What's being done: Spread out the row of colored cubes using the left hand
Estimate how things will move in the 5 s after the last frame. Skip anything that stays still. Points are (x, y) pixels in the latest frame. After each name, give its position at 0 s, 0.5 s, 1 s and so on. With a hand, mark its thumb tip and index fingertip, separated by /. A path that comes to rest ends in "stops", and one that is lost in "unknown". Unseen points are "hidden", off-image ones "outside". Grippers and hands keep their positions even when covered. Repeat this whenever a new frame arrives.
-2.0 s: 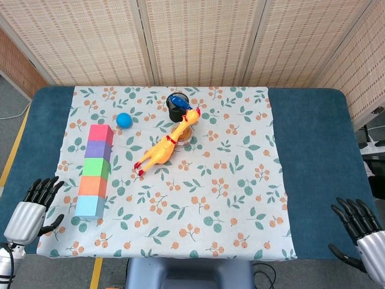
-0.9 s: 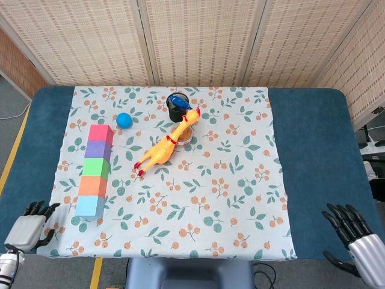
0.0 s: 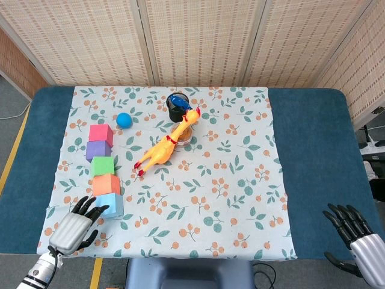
light blue cube: (109, 205) (109, 205) (109, 205) (101, 208) (87, 212) (90, 210) (90, 210) (83, 207) (65, 199) (56, 201) (61, 196)
left robot hand: (96, 231)/(108, 207) (109, 229)/(123, 202) (120, 234)/(138, 207) (111, 230)/(127, 203) (91, 229)/(105, 199) (83, 226)/(95, 195) (83, 227)/(94, 196) (80, 220)/(87, 189) (65, 212)/(67, 179) (55, 214)/(56, 181) (70, 211)/(73, 179)
right robot hand: (325, 253)/(324, 211) (324, 254)/(322, 212) (323, 254)/(320, 213) (322, 255)/(319, 214) (321, 258)/(317, 216) (321, 258)/(316, 216) stops

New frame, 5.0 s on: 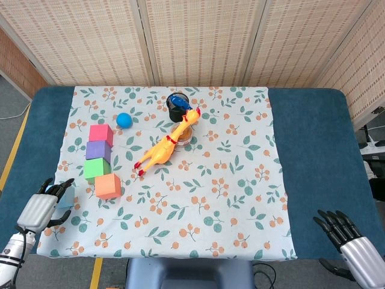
orange cube: (108, 186) (108, 186) (119, 184) (129, 184) stops
green cube: (97, 170) (97, 170) (98, 170) (99, 170) (99, 170) (98, 171) (94, 171) (85, 173) (79, 175) stops
left robot hand: (70, 211)/(73, 179) (85, 209)/(91, 179) (105, 207)/(114, 178) (132, 209)/(144, 181) (112, 183)/(122, 158) (114, 179)/(123, 157) (107, 180)/(115, 158) (88, 179)/(91, 155) (80, 180)/(80, 153) (86, 184)/(88, 155) (81, 187)/(83, 157)

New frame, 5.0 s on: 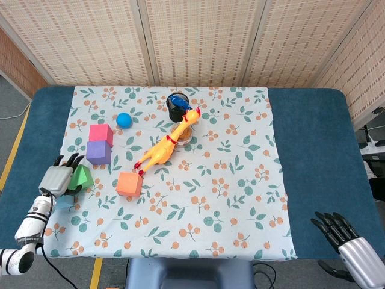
orange cube: (129, 184) (129, 184) (129, 184) (129, 184) (129, 184) (135, 183) (147, 188) stops
green cube: (80, 177) (67, 160) (61, 162) stops
purple cube: (99, 152) (99, 152) (99, 152) (99, 152) (101, 152) (121, 150) (119, 149) (119, 151) (118, 151) (117, 152) (123, 158)
left robot hand: (81, 187)/(83, 157) (69, 169)/(64, 138) (70, 170)/(69, 143) (87, 170)/(88, 141) (99, 172)/(103, 144) (130, 170)/(140, 146) (133, 166)/(143, 139) (125, 163)/(134, 137) (122, 161)/(131, 135) (121, 161)/(129, 135) (125, 166)/(134, 140)

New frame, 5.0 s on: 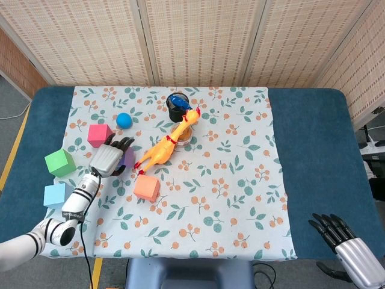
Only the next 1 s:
purple cube: (123, 158) (109, 178) (115, 177)
left robot hand: (125, 166)/(134, 140) (109, 188)/(121, 160) (107, 186)/(118, 157)
right robot hand: (317, 263)/(309, 221) (313, 270)/(303, 228) (315, 271)/(306, 229)

